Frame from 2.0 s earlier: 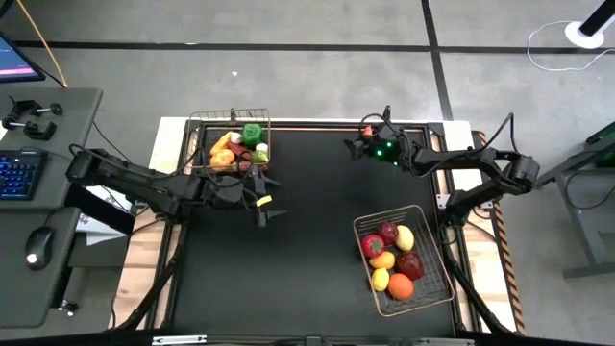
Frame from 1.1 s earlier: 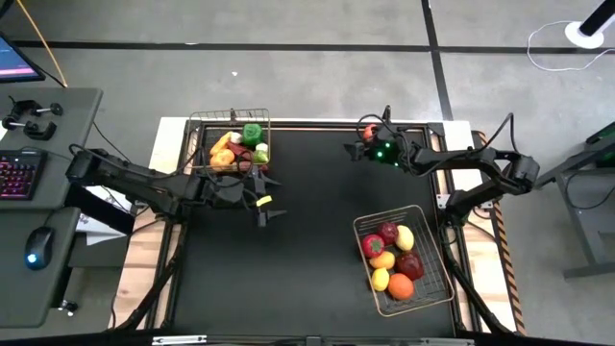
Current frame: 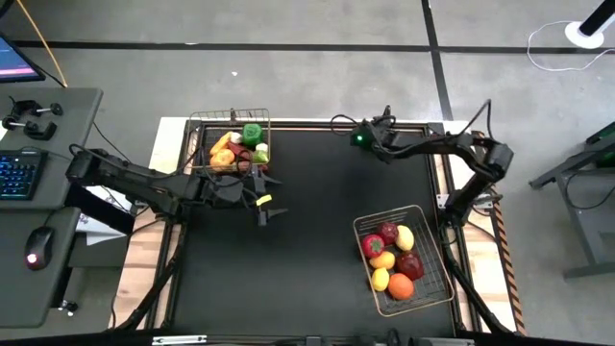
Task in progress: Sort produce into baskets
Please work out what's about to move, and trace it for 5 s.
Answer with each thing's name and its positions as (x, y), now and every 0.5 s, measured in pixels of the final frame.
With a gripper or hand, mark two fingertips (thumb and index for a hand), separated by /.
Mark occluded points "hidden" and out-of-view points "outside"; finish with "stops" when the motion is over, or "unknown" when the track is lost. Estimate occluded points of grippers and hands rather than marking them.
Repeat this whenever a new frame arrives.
red-orange toy pumpkin: hidden (372, 137) (373, 136) (373, 136) (375, 136) (375, 137) (375, 137) (375, 137) hidden (285, 132) (257, 133)
left gripper: (289, 210)/(283, 184) (289, 210)/(283, 184) (289, 210)/(283, 184) (289, 210)/(283, 184) (288, 212)/(283, 185) (286, 213)/(283, 186) (286, 213)/(283, 186) (286, 213)/(282, 186) (285, 213)/(281, 186) (280, 217)/(278, 190) (267, 227)/(270, 199)
right gripper: (370, 147)/(379, 130) (369, 144)/(381, 129) (362, 140)/(383, 132) (362, 139)/(385, 134) (363, 141)/(386, 135) (364, 142)/(385, 135) (365, 143)/(384, 135) (359, 142)/(375, 132) (324, 141)/(337, 126) (274, 142)/(287, 122) (249, 144)/(258, 123)

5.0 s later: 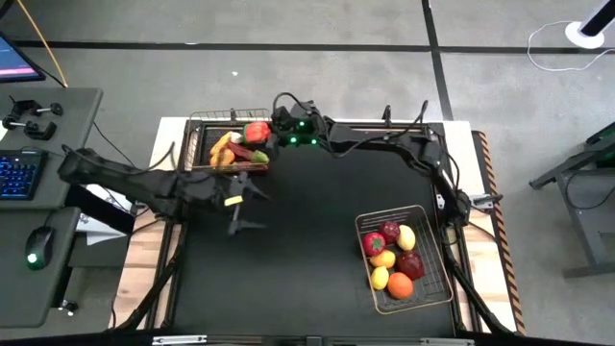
left gripper: (267, 227)/(270, 199) (257, 193)/(239, 167) (251, 187)/(237, 163) (248, 188)/(235, 165) (249, 190)/(236, 166) (251, 193)/(236, 170) (260, 205)/(249, 178) (265, 202)/(263, 173) (258, 203)/(258, 176) stops
right gripper: (249, 144)/(258, 123) (249, 143)/(259, 122) (250, 144)/(259, 122) (248, 141)/(260, 123) (258, 137)/(269, 120) (270, 141)/(279, 125) (298, 154)/(307, 132) (342, 174)/(350, 150) (371, 193)/(374, 168) (373, 201)/(375, 177) (375, 207)/(375, 183)

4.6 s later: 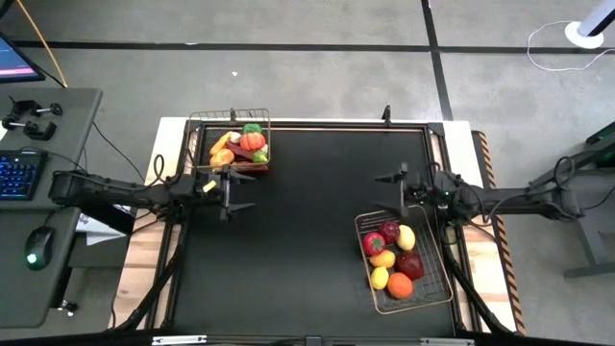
left gripper: (256, 205)/(257, 179) (254, 205)/(255, 180) (253, 205)/(253, 181) (243, 200)/(237, 179) (231, 195)/(222, 176) stops
right gripper: (372, 203)/(374, 179) (375, 208)/(375, 184) (379, 214)/(376, 188) (388, 215)/(381, 190) (395, 215)/(386, 190) (394, 217)/(385, 193) stops

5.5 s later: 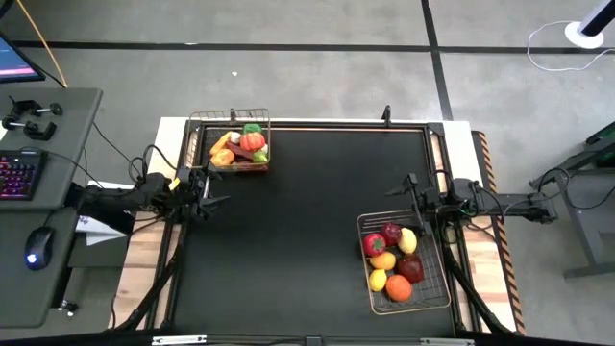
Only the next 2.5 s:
human hand: outside outside outside (1, 263)/(11, 252) (10, 258)/(22, 242) (17, 254)/(31, 235)

